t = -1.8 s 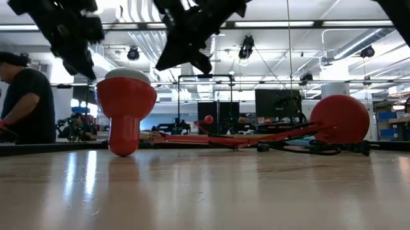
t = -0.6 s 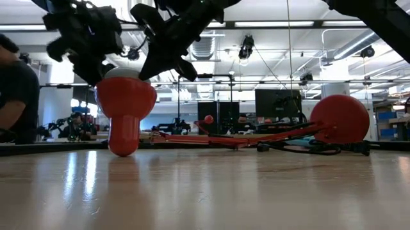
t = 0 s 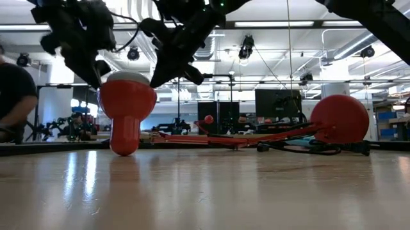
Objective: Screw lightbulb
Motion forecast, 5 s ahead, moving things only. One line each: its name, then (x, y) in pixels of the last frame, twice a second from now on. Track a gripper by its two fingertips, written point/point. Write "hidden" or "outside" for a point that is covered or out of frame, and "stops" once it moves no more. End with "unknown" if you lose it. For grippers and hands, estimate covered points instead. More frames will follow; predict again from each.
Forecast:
robot's left gripper: (99, 92)/(99, 92) (113, 103)/(113, 103) (119, 103)/(119, 103) (114, 93)/(114, 93) (100, 89)/(100, 89) (112, 98)/(112, 98) (105, 88)/(105, 88) (110, 100)/(110, 100) (115, 99)/(115, 99) (111, 92)/(111, 92) (110, 102)/(110, 102)
robot's right gripper: (151, 86)/(151, 86) (138, 77)/(138, 77) (139, 80)/(139, 80) (149, 88)/(149, 88) (157, 93)/(157, 93) (148, 81)/(148, 81) (154, 89)/(154, 89) (148, 78)/(148, 78) (148, 84)/(148, 84) (156, 90)/(156, 90) (149, 83)/(149, 83)

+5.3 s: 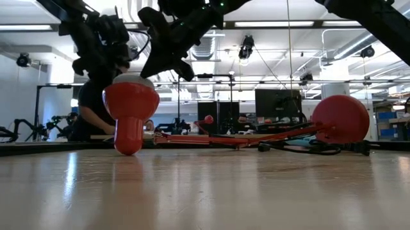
robot's left gripper: (119, 104)/(119, 104) (112, 95)/(112, 95) (106, 90)/(106, 90) (124, 104)/(124, 104) (116, 94)/(116, 94) (114, 101)/(114, 101) (133, 103)/(133, 103) (121, 100)/(121, 100) (109, 98)/(109, 98) (121, 99)/(121, 99) (112, 95)/(112, 95)
robot's right gripper: (141, 76)/(141, 76) (146, 79)/(146, 79) (152, 84)/(152, 84) (145, 78)/(145, 78) (151, 85)/(151, 85) (151, 85)/(151, 85) (134, 80)/(134, 80) (144, 88)/(144, 88) (151, 93)/(151, 93) (139, 80)/(139, 80) (148, 87)/(148, 87)

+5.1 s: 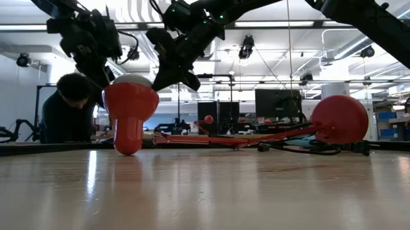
robot's left gripper: (109, 94)/(109, 94) (120, 105)/(120, 105) (115, 100)/(115, 100) (102, 99)/(102, 99) (114, 106)/(114, 106) (116, 99)/(116, 99) (107, 89)/(107, 89) (113, 106)/(113, 106) (114, 96)/(114, 96) (108, 89)/(108, 89) (116, 103)/(116, 103)
robot's right gripper: (151, 90)/(151, 90) (143, 81)/(143, 81) (145, 84)/(145, 84) (153, 89)/(153, 89) (145, 80)/(145, 80) (146, 81)/(146, 81) (157, 89)/(157, 89) (148, 82)/(148, 82) (150, 89)/(150, 89) (157, 93)/(157, 93) (144, 80)/(144, 80)

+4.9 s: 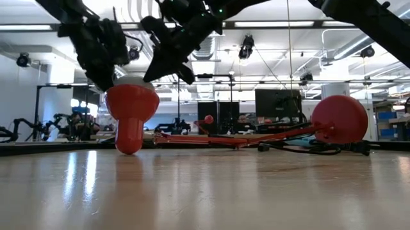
robot's left gripper: (115, 102)/(115, 102) (115, 89)/(115, 89) (107, 89)/(107, 89) (123, 101)/(123, 101) (128, 102)/(128, 102) (130, 102)/(130, 102) (115, 97)/(115, 97) (116, 102)/(116, 102) (105, 91)/(105, 91) (113, 104)/(113, 104) (121, 98)/(121, 98)
robot's right gripper: (145, 81)/(145, 81) (150, 85)/(150, 85) (153, 86)/(153, 86) (146, 84)/(146, 84) (148, 86)/(148, 86) (149, 87)/(149, 87) (158, 93)/(158, 93) (150, 91)/(150, 91) (147, 90)/(147, 90) (144, 84)/(144, 84) (147, 88)/(147, 88)

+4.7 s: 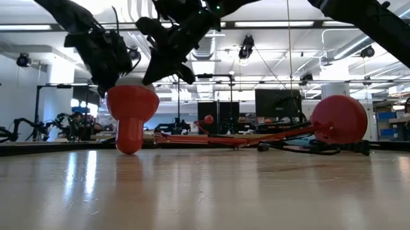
white light bulb: (133, 97) (134, 97) (134, 97) (136, 97) (138, 96) (138, 96) (134, 89) (129, 73) (126, 61) (127, 43) (125, 11)
robot's left gripper: (121, 105)/(121, 105) (116, 92)/(116, 92) (108, 94)/(108, 94) (122, 101)/(122, 101) (108, 79)/(108, 79) (116, 100)/(116, 100) (120, 94)/(120, 94) (127, 75)/(127, 75) (128, 72)/(128, 72) (127, 60)/(127, 60) (127, 43)/(127, 43)
robot's right gripper: (143, 84)/(143, 84) (151, 92)/(151, 92) (150, 89)/(150, 89) (147, 87)/(147, 87) (162, 94)/(162, 94) (157, 92)/(158, 92) (143, 81)/(152, 88) (132, 70)/(144, 79) (125, 61)/(138, 70) (123, 39)/(136, 50) (120, 1)/(133, 15)

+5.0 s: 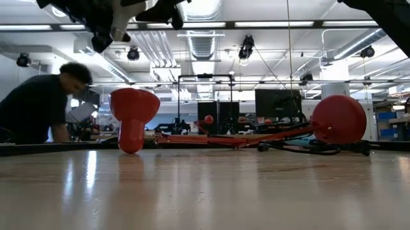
white light bulb: (125, 11) (126, 6) (127, 1) hidden hidden (172, 9) (197, 53) (223, 97) (243, 132) (241, 132) (239, 133)
robot's left gripper: (127, 43)/(127, 43) (136, 36)/(136, 36) (144, 25)/(144, 25) (143, 22)/(143, 22) (123, 26)/(123, 26) (111, 25)/(111, 25) (111, 28)/(111, 28) (113, 29)/(113, 29) (115, 31)/(115, 31) (116, 31)/(116, 31) (116, 27)/(116, 27)
robot's right gripper: (120, 1)/(133, 15) outside/(133, 9) outside outside outside outside/(170, 12) (178, 45)/(191, 54) (202, 119)/(221, 125) (232, 140)/(251, 145) (229, 144)/(253, 150) (233, 118)/(267, 125)

